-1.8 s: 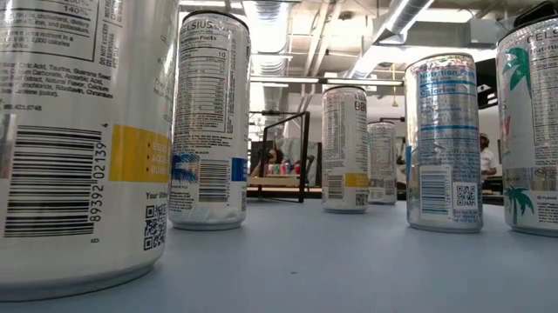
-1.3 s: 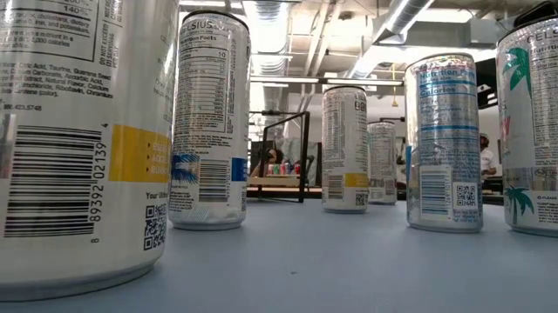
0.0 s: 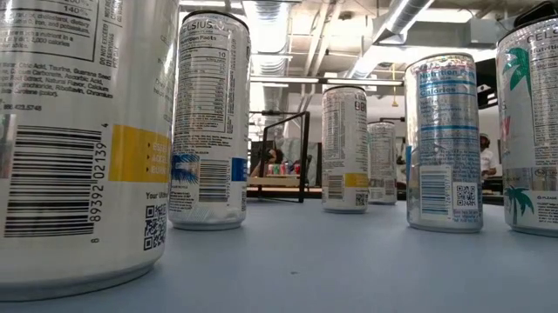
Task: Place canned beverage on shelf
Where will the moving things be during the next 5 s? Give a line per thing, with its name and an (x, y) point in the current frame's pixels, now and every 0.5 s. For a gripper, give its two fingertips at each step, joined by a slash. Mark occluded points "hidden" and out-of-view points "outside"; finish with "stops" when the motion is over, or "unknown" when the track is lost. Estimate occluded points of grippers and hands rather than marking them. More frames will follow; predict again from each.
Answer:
blue Red Bull can: hidden hidden hidden hidden hidden hidden (201, 48) (231, 86) (241, 126) (244, 137) (244, 139)
left gripper: outside outside outside outside outside outside outside (221, 82)/(245, 78) (226, 113)/(250, 110) (230, 125)/(252, 122) (230, 127)/(252, 123)

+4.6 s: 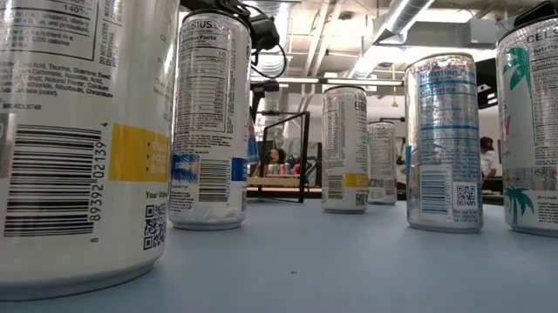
blue Red Bull can: (244, 138) (243, 139) (243, 140) (242, 141) (242, 144) (242, 147) (244, 148) (248, 149) stops
left gripper: (230, 126)/(253, 123) (230, 127)/(252, 124) (229, 127)/(252, 125) (228, 128)/(251, 126) (228, 132)/(251, 130) (229, 135)/(252, 134) (232, 137)/(257, 136) (230, 137)/(264, 137) (227, 137)/(261, 136) (228, 133)/(265, 133) (220, 124)/(253, 124)

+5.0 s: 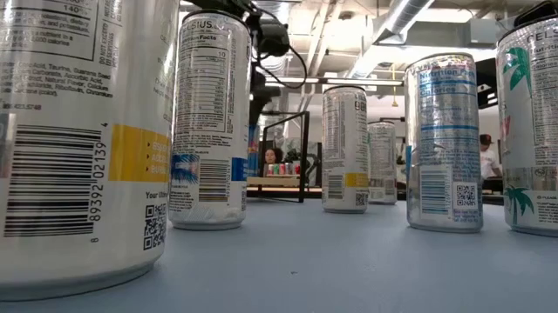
left gripper: (220, 124)/(253, 124) (227, 33)/(266, 34) outside outside outside outside outside outside outside outside outside
right gripper: (469, 111)/(462, 113) (469, 111)/(462, 113) (463, 13)/(459, 16) outside outside outside (246, 85)/(248, 86) (241, 112)/(243, 114) (242, 118)/(243, 119) (243, 119)/(244, 121) (247, 121)/(249, 123)

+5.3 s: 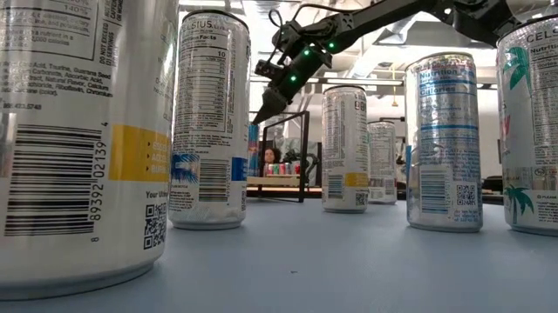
right gripper: (252, 123)/(255, 124) (255, 115)/(257, 116) (241, 79)/(244, 80) (228, 43)/(231, 44) (228, 24)/(232, 26) (362, 55)/(360, 55) (400, 85)/(398, 85) (434, 91)/(430, 91) (454, 97)/(450, 97) (455, 97)/(451, 97) (448, 93)/(445, 92)

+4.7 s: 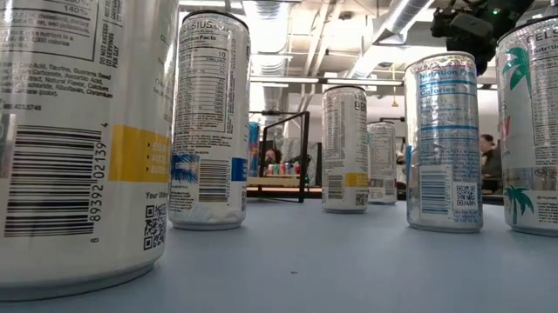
silver and light blue can: (443, 143) (443, 143) (443, 143) (443, 143) (443, 143) (443, 143) (443, 143) (445, 143) (452, 116) (417, 51) (335, 0)
left gripper: outside outside outside outside (460, 19)/(440, 51) (452, 39)/(432, 63) (456, 67)/(429, 88) (455, 73)/(429, 93) (457, 44)/(433, 73) (453, 0)/(431, 42) outside
right gripper: (453, 96)/(450, 96) (445, 90)/(441, 90) stops

